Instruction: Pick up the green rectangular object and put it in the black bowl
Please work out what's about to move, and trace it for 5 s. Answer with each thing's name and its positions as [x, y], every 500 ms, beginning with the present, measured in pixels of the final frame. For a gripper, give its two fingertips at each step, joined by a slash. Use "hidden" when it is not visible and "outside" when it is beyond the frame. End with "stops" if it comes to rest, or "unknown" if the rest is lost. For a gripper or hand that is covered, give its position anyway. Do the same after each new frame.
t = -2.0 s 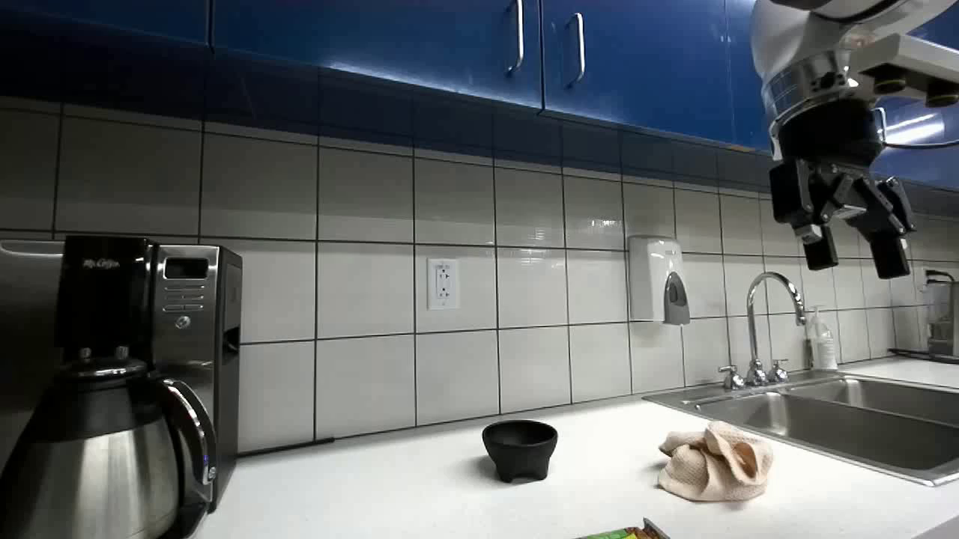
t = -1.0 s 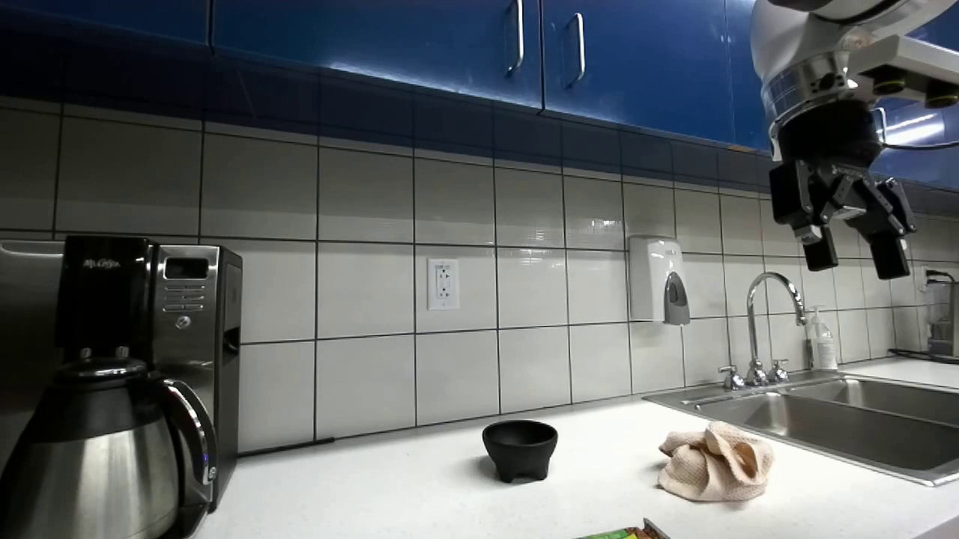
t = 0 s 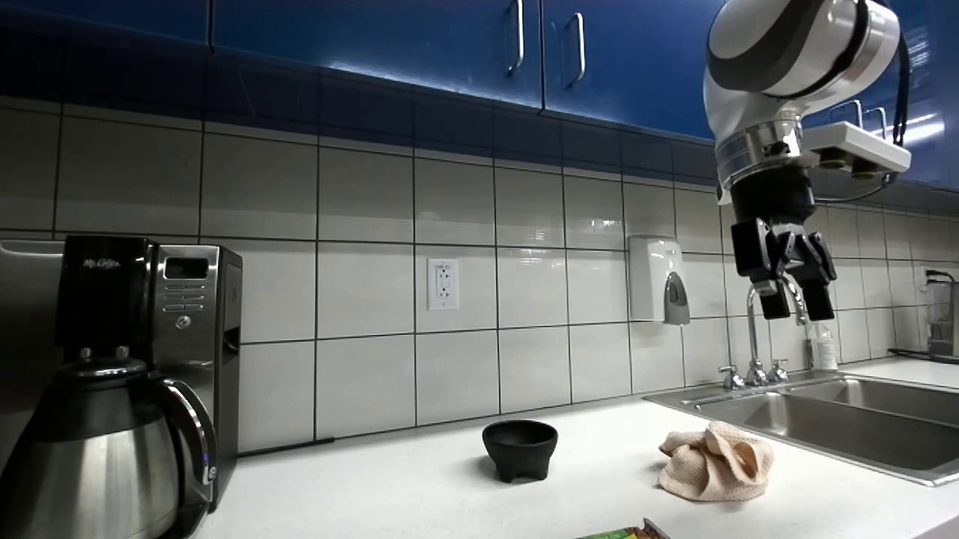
gripper: [818, 319]/[782, 318] [796, 346]/[771, 348] [769, 361]/[762, 366] [737, 381]/[757, 390] [708, 401]/[747, 412] [686, 429]/[730, 444] [666, 452]/[712, 472] [647, 474]/[688, 500] [624, 492]/[665, 527] [614, 513]/outside [603, 524]/outside

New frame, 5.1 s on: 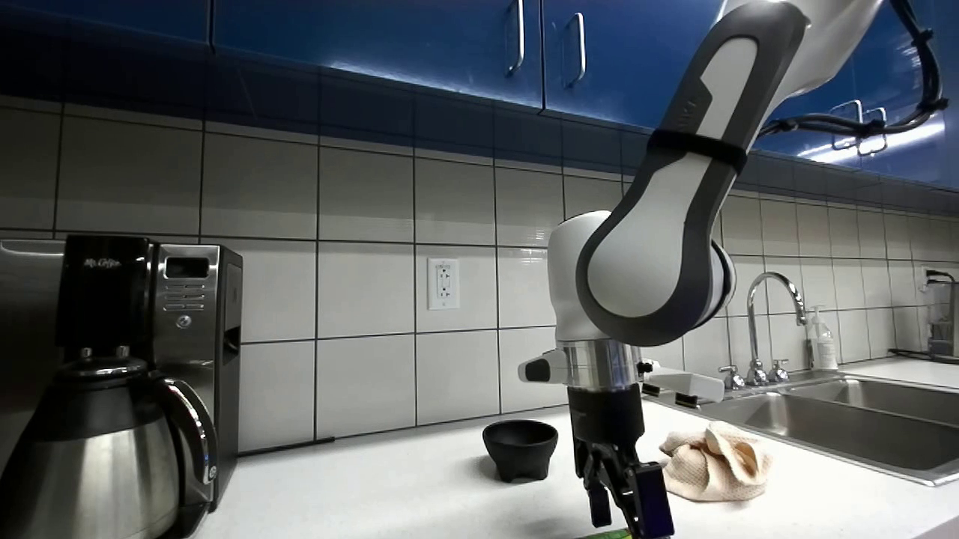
green wrapped snack bar: [617, 538] [617, 538] [617, 538] [617, 538] [616, 538] [612, 538] [606, 538] [590, 507] [582, 464] [586, 428] [590, 404]
gripper: [600, 524]/outside [598, 522]/outside [598, 523]/outside [594, 522]/outside [589, 530]/outside outside outside [581, 510]/[599, 530] [567, 455]/[580, 472] [575, 417]/[585, 432] [588, 402]/[596, 415]

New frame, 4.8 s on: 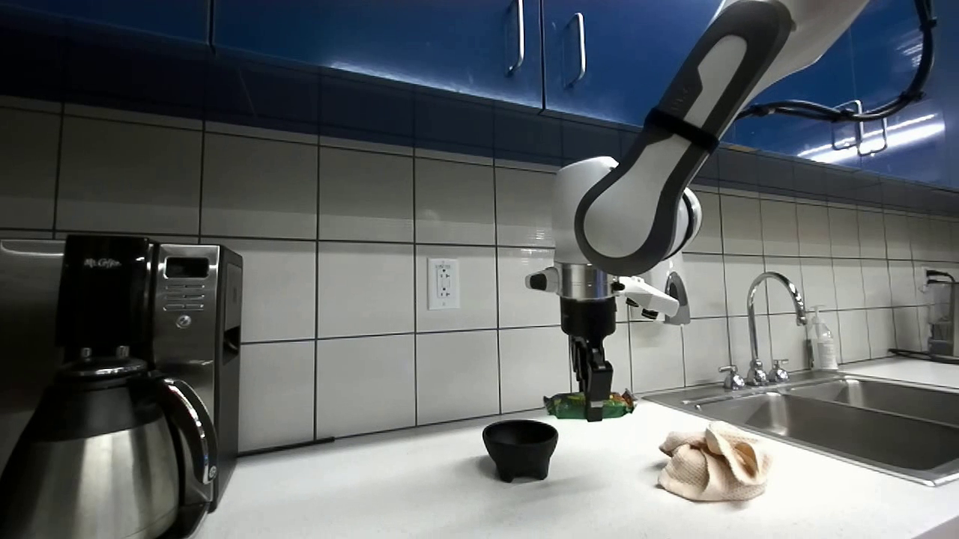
green wrapped snack bar: [589, 406] [589, 404] [582, 408] [567, 402] [556, 416] [543, 416] [540, 428] stops
gripper: [585, 406]/[593, 419] [588, 405]/[594, 417] [583, 408]/[588, 419] [567, 401]/[573, 412] [555, 416]/[561, 427] [545, 416]/[549, 428] [540, 410]/[547, 428] [536, 398]/[545, 423] [552, 386]/[557, 412] [579, 389]/[580, 417] [612, 402]/[609, 431]

